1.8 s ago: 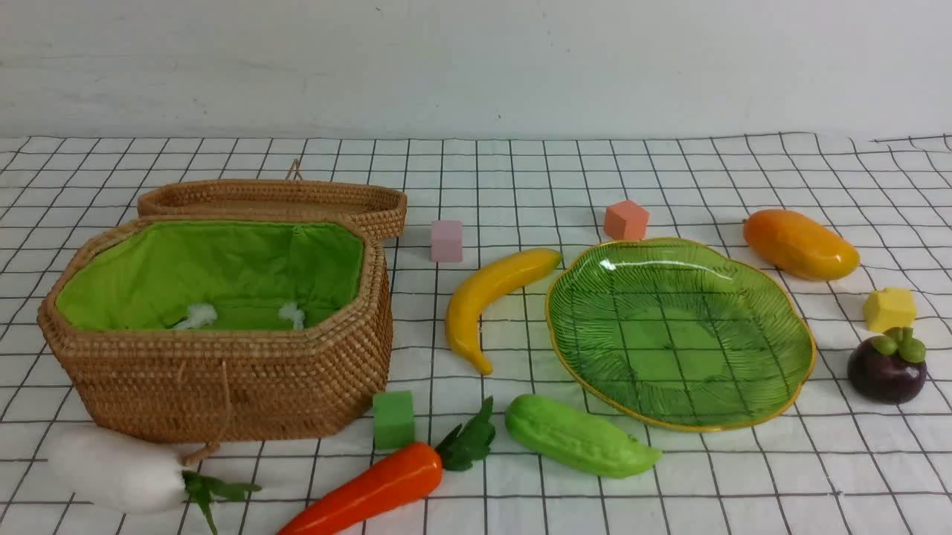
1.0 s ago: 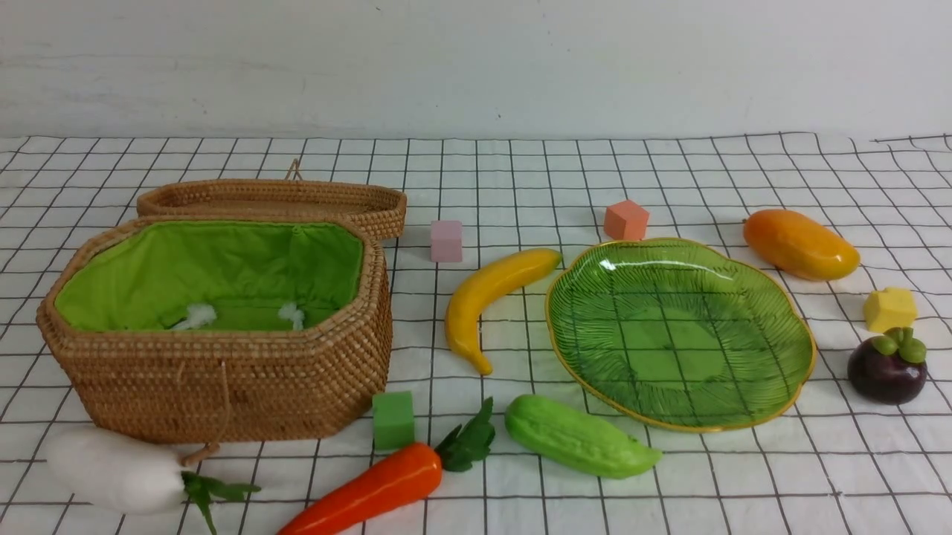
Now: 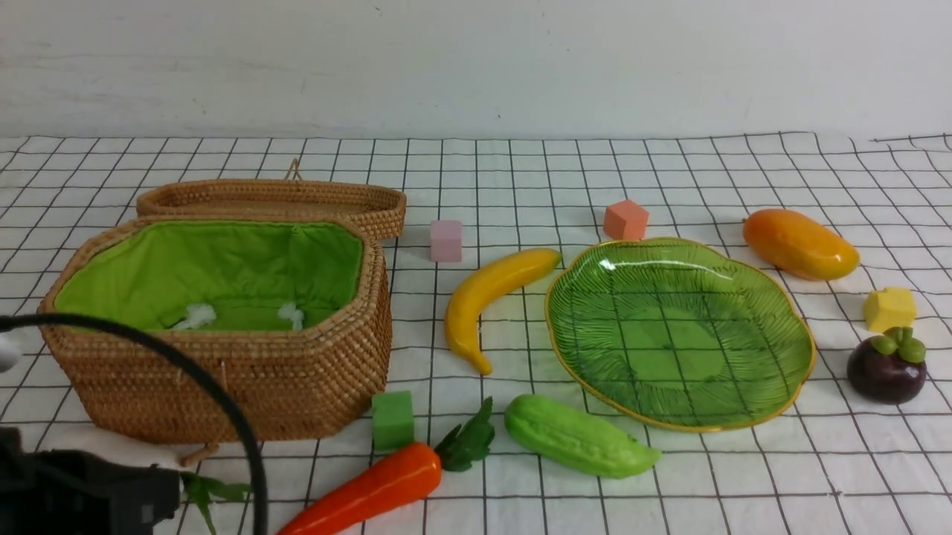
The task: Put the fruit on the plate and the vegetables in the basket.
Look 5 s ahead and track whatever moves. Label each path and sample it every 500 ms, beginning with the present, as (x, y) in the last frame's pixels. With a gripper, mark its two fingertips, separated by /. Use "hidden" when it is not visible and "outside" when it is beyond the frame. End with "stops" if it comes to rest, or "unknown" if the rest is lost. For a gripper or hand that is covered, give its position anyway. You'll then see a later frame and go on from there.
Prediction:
white radish: (131, 474) hidden hidden (131, 474) (131, 474) (130, 477) (125, 483) (106, 464) (77, 265) (167, 233) (235, 320)
robot's left gripper: (160, 500)/(160, 500) (219, 523)/(219, 523) (285, 518)/(285, 518) (183, 522)/(183, 522) (93, 511)/(93, 515) (137, 447)/(124, 529) (152, 466)/outside (124, 458)/(118, 528) (78, 216)/(120, 289) (174, 205)/(208, 266) (220, 245)/(269, 290)

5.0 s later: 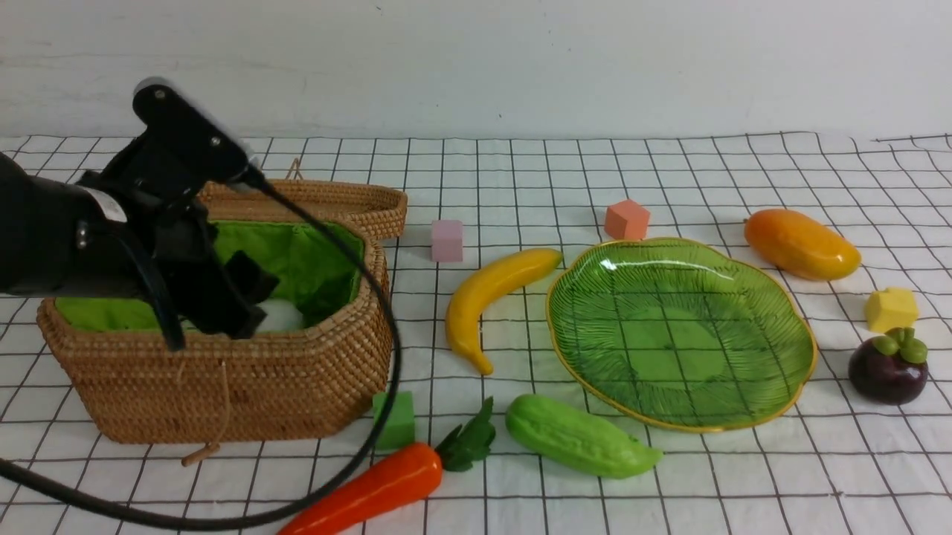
orange carrot: (387, 481) (387, 481) (387, 481) (344, 417) (273, 311) (226, 290) hidden hidden hidden hidden hidden
green bitter gourd: (579, 437) (579, 437) (579, 437) (579, 437) (579, 437) (579, 437) (579, 437) (579, 437) (577, 442) (544, 396) (363, 279)
robot's left gripper: (220, 245)/(269, 290) (358, 523)/(366, 533) (347, 483)/(379, 534) (369, 481)/(386, 517) (233, 224)/(249, 262) (167, 217)/(179, 282) (281, 307)/(310, 330) (493, 418)/(505, 451) (566, 402)/(559, 473) (534, 423)/(533, 474) (280, 227)/(302, 282)

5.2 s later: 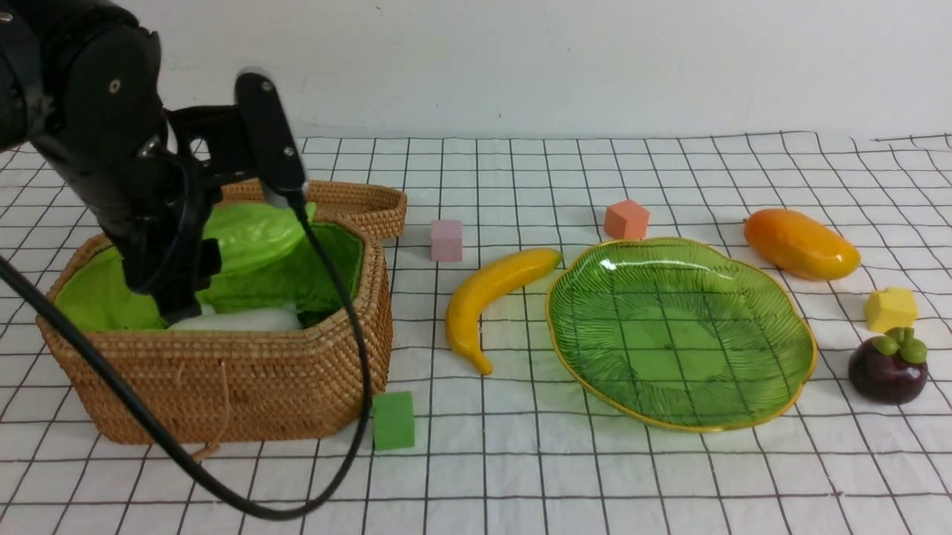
green bitter gourd: (231, 238) (187, 285) (187, 294) (187, 294) (187, 294) (187, 294) hidden (187, 294) stops
yellow banana: (486, 296) (486, 296) (486, 296) (486, 296) (488, 296) (523, 287) (674, 233) (686, 337) (672, 328) stops
orange mango: (800, 244) (800, 244) (800, 244) (800, 244) (800, 244) (800, 244) (800, 244) (800, 244) (796, 250) (790, 256) (785, 263)
robot's left gripper: (182, 229)/(197, 281) (157, 240)/(199, 309) (464, 256)/(474, 260) (453, 265)/(495, 293) (446, 293)/(486, 316) (459, 288)/(487, 302) (601, 222)/(631, 245) (648, 272)/(692, 319) (538, 68)/(547, 71) (172, 283)/(172, 283) outside
robot's right gripper: outside outside outside outside outside outside outside outside outside (904, 378)/(941, 372) (819, 373)/(853, 371)

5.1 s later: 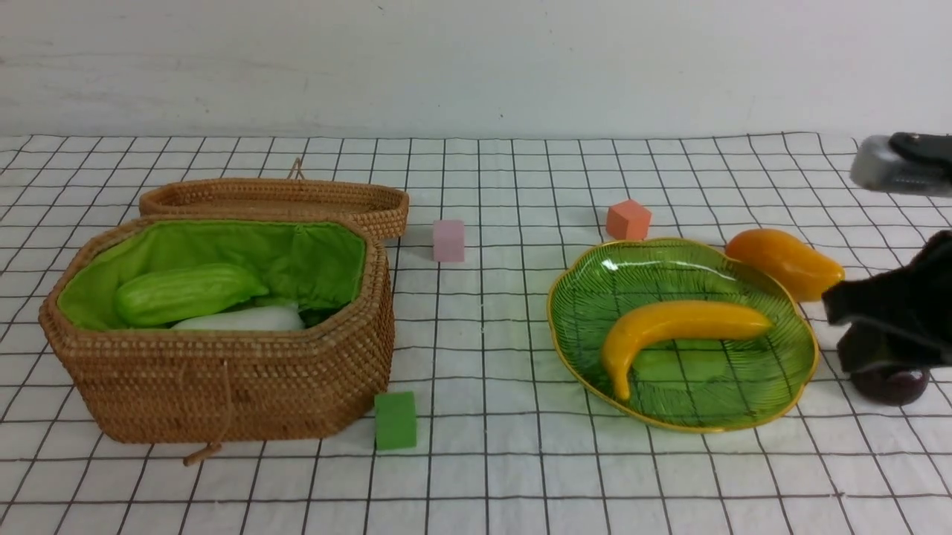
purple mangosteen: (887, 369) (888, 370) (889, 371) (867, 361) (758, 327) (688, 338) (705, 336) (714, 338) stops
orange mango: (784, 265) (791, 258) (799, 251) (805, 245) (805, 245) (805, 245) (805, 245) (804, 238) (805, 246) (764, 256) (657, 265)
robot's right gripper: (838, 357)/(872, 358) (897, 310)/outside (844, 357)/(919, 375) (848, 361)/(915, 376) (706, 343)/(766, 340) (748, 273)/(811, 260) (809, 222)/(851, 201) (776, 249)/(814, 223) (770, 244)/(810, 225) (752, 237)/(791, 228) (628, 266)/(661, 245)

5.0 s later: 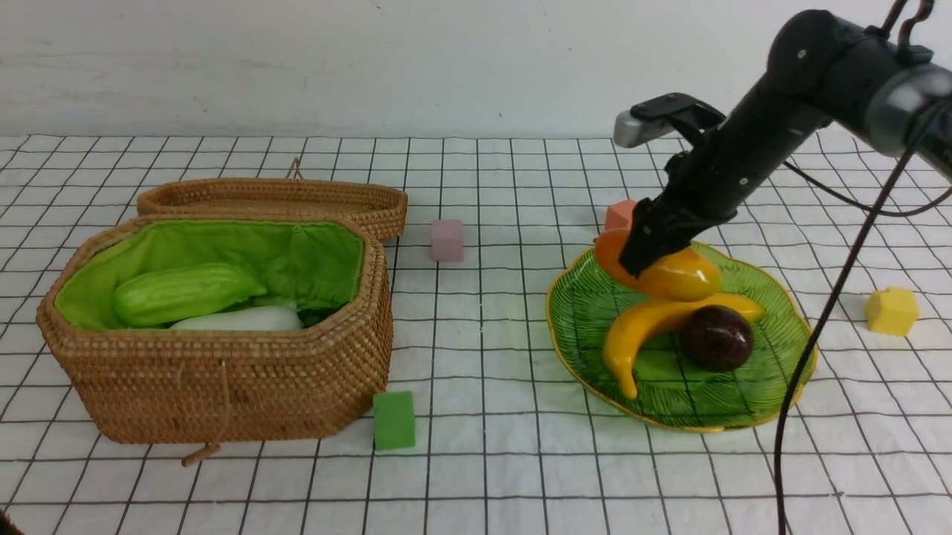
robot's left gripper: outside outside outside outside outside outside outside outside outside/(14, 466) outside outside
robot's right gripper: (628, 266)/(661, 245) (675, 189)/(711, 171) (861, 243)/(862, 243) outside outside outside outside stops

